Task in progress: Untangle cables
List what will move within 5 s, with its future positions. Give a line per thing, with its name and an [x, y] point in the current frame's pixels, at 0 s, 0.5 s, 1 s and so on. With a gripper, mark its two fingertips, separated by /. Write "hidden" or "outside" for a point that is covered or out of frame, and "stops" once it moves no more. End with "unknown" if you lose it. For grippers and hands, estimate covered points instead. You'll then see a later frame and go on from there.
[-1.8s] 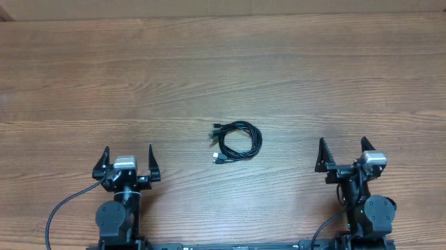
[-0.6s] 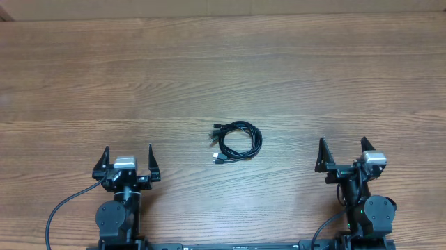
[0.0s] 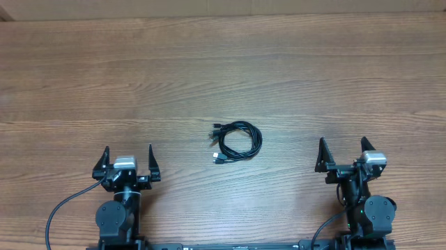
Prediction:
robot's left gripper: [110, 148]/[149, 146] [110, 148]/[149, 146] [110, 148]/[149, 146] [110, 148]/[149, 146] [110, 148]/[149, 146] [119, 143]/[158, 146] [96, 155]/[146, 160] [111, 141]/[156, 152] [138, 146]/[179, 170] [146, 152]/[182, 175] [139, 148]/[178, 171]
robot's right gripper: [324, 139]/[360, 138] [324, 139]/[360, 138] [324, 139]/[360, 138] [324, 139]/[360, 138] [324, 139]/[360, 138] [330, 136]/[368, 136] [348, 143]/[394, 139] [384, 197]/[428, 187] [359, 237]/[399, 204] [351, 212]/[379, 193] [318, 121]/[340, 131]

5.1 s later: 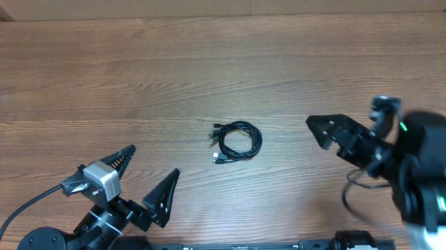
black cable bundle: [237, 142] [237, 142] [237, 142] [237, 142] [237, 142] [237, 142] [233, 141] [231, 140] [228, 140] [226, 136] [224, 136]
robot's left gripper: [136, 147]/[177, 169] [128, 144]/[172, 164] [128, 144]/[171, 164] [129, 145]/[171, 164] [129, 145]/[171, 164] [129, 146]/[171, 164] [130, 147]/[172, 165] [130, 147]/[172, 165] [129, 147]/[171, 165] [129, 147]/[171, 165] [125, 146]/[168, 162]
robot's right gripper: [309, 121]/[334, 135] [268, 135]/[297, 130] [257, 114]/[289, 116] [248, 112]/[277, 120] [252, 124]/[277, 135] [244, 145]/[264, 152] [242, 146]/[256, 150] [248, 144]/[254, 146] [243, 140]/[258, 145] [249, 142]/[250, 142] [245, 124]/[245, 124]

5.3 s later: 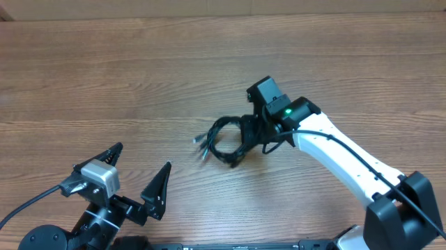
black cable bundle: [224, 140] [206, 160] [203, 164] [201, 168] [199, 172] [198, 173] [198, 169] [198, 165] [198, 160] [199, 158] [201, 156]
robot's left gripper: [123, 144]/[168, 162] [125, 141]/[171, 164] [166, 127]/[197, 168] [185, 131]/[205, 174] [182, 130]/[204, 172] [177, 132]/[193, 153] [176, 131]/[195, 158] [176, 134]/[195, 160] [185, 147]/[186, 148] stops
robot's right gripper: [245, 137]/[245, 137] [226, 148]/[226, 148] [220, 160]/[220, 160] [218, 154]/[218, 154] [220, 158]/[220, 158] [220, 159]/[220, 159] [216, 155]/[216, 155] [214, 150]/[214, 150] [216, 149]/[216, 148] [229, 137]/[229, 137] [225, 135]/[248, 119]

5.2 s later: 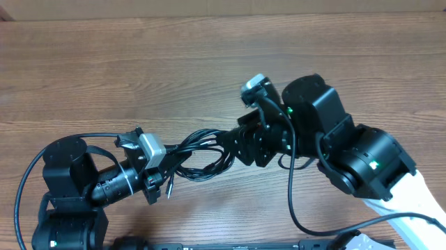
black cable bundle: [201, 156] [202, 151] [217, 132] [240, 114] [226, 123] [207, 147] [202, 159] [207, 142] [219, 121] [225, 122] [215, 141]
robot's left gripper: [189, 150]/[190, 151] [189, 149]/[191, 152] [189, 149]/[192, 153] [190, 151]/[193, 155] [180, 144]/[189, 155] [170, 133]/[183, 147] [180, 145]/[181, 147] [181, 143]/[182, 143] stops
robot's right gripper: [221, 139]/[235, 125] [223, 128]/[223, 128] [241, 107]/[241, 107] [255, 99]/[255, 99] [228, 108]/[228, 108] [210, 138]/[210, 138] [203, 154]/[203, 154] [233, 118]/[234, 118] [269, 96]/[269, 96] [297, 92]/[297, 92] [291, 86]/[328, 95]

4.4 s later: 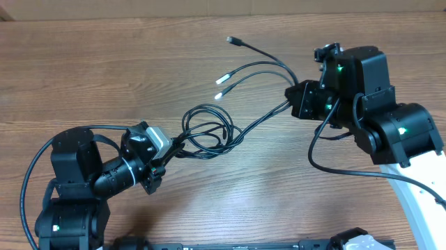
black cable bundle: [226, 118] [217, 137] [207, 137] [196, 127] [194, 123] [196, 120] [198, 119] [201, 118] [206, 117] [211, 118] [218, 128]
robot's left gripper: [181, 142]/[181, 143] [181, 141]/[182, 141] [181, 130]/[182, 131] [165, 120]/[166, 120] [172, 117]/[172, 117] [177, 118]/[177, 118] [179, 114]/[179, 114] [180, 115]/[180, 115] [180, 117]/[183, 115] [179, 116]/[185, 115] [176, 110]/[187, 117]
robot's right gripper: [292, 93]/[292, 93] [299, 87]/[325, 94] [261, 116]/[291, 104] [242, 140]/[260, 105] [227, 134]/[240, 100] [224, 125]/[231, 104] [219, 121]/[227, 97] [221, 106]/[221, 106] [227, 100]/[227, 99] [229, 101]/[229, 101] [236, 111]/[236, 111]

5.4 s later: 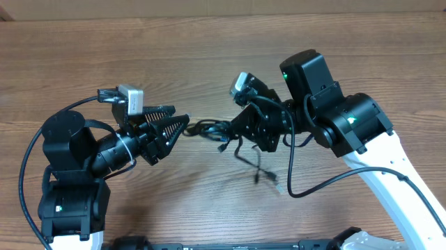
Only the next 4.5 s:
black cable bundle: [224, 138] [216, 152] [216, 140] [215, 130] [213, 130] [218, 136] [228, 126] [241, 110] [231, 129] [215, 144]
robot's left gripper: [175, 109]/[188, 117] [175, 109]/[188, 117] [181, 115]/[193, 126] [182, 118]/[194, 130] [182, 120]/[195, 133] [185, 124]/[193, 133] [186, 127]/[192, 133] [181, 125]/[196, 142] [175, 120]/[192, 139] [174, 117]/[191, 137]
robot's right gripper: [230, 128]/[230, 128] [222, 142]/[222, 142] [218, 137]/[218, 137] [216, 116]/[216, 116] [210, 115]/[210, 115] [209, 118]/[209, 118] [246, 81]/[246, 81] [243, 90]/[243, 90] [235, 111]/[235, 111] [218, 129]/[218, 129]

